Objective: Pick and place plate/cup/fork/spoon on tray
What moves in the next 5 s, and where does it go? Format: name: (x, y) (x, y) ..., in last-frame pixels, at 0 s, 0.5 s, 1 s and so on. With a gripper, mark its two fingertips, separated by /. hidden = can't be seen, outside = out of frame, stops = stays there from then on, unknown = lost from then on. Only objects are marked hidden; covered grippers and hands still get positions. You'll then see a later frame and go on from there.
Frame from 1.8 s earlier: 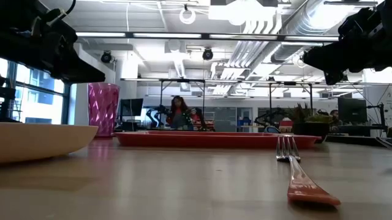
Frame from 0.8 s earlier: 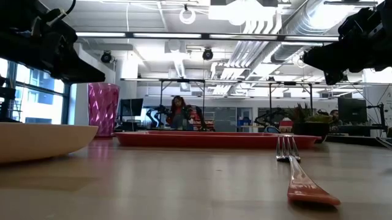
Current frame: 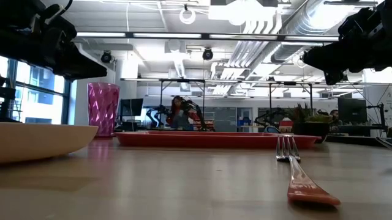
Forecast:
robot's left gripper: (107, 74)/(107, 72) (107, 75)/(107, 71) (107, 75)/(108, 68) (111, 59)/(111, 50) (112, 45)/(111, 35) (115, 17)/(116, 9) (108, 31)/(113, 26) (114, 44)/(120, 40) (113, 66)/(119, 65) (114, 80)/(120, 80) (114, 87)/(119, 87)

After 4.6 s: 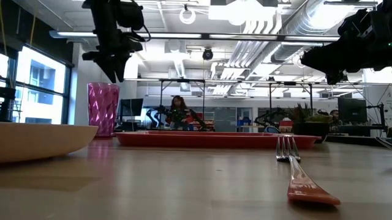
pink textured cup: (103, 110) (103, 110) (102, 110) (105, 108) (140, 80) (162, 78) (162, 101) (160, 110) stops
robot's left gripper: (115, 83)/(120, 82) (113, 89)/(119, 89) (115, 90)/(116, 91) (117, 89)/(117, 89) (146, 59)/(146, 59) (162, 60)/(162, 60) (163, 82)/(163, 82) (162, 90)/(162, 90) stops

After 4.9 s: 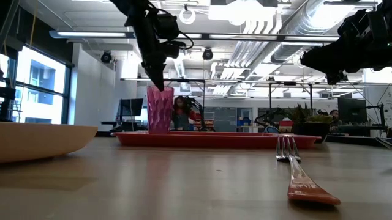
robot's left gripper: (161, 91)/(162, 91) (159, 91)/(160, 91) (164, 72)/(165, 71) (164, 48)/(166, 45) (166, 38)/(168, 34) (162, 44)/(165, 39) (160, 38)/(163, 33) stops
robot's right gripper: (303, 57)/(301, 62) (303, 58)/(301, 62) (303, 57)/(301, 62) (304, 32)/(301, 40) outside outside outside (321, 19)/(324, 28) (358, 32)/(363, 40) outside outside

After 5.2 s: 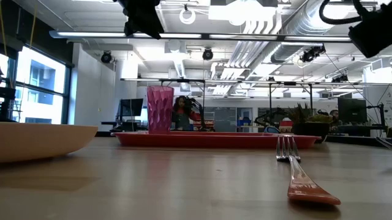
metal spoon with blue-grey handle: (387, 144) (387, 144) (387, 144) (386, 144) (379, 134) (343, 75) (282, 40) (261, 45) (262, 62) (263, 67) (269, 98)
robot's right gripper: outside outside outside outside outside (315, 66)/(315, 66) (270, 38)/(270, 38) (253, 44)/(253, 44) (261, 66)/(261, 66) (260, 66)/(260, 66) (266, 99)/(266, 99)

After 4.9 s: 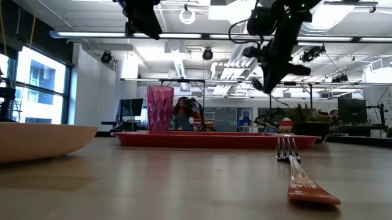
metal spoon with blue-grey handle: (269, 93) (271, 119) (274, 127) (274, 130) (275, 131) stops
robot's right gripper: (265, 94)/(265, 94) (273, 121)/(273, 121) (277, 129)/(277, 129) (276, 133)/(276, 133) (280, 136)/(280, 136) (278, 137)/(278, 137) (279, 141)/(279, 141) (278, 141)/(278, 141) (275, 141)/(281, 141) (270, 133)/(276, 133) (259, 105)/(264, 105)

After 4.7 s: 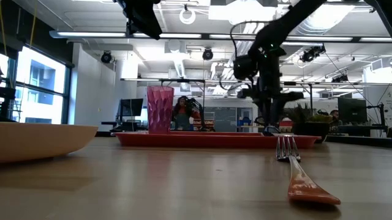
beige plate: (24, 142) (24, 142) (24, 142) (24, 142) (24, 142) (24, 142) (24, 142) (24, 142) (31, 142) (75, 129) (162, 95)
robot's left gripper: (159, 40)/(161, 35) (144, 48)/(145, 44) (124, 54)/(124, 50) (99, 61)/(96, 57) (74, 87)/(69, 83) (59, 108)/(52, 106) (60, 115)/(53, 113) (61, 126)/(55, 125) (55, 141)/(48, 140) (56, 139)/(56, 139) (126, 107)/(126, 107)
robot's right gripper: (267, 124)/(272, 124) (255, 94)/(259, 94) (248, 67)/(252, 68) (240, 19)/(244, 22) outside outside stops

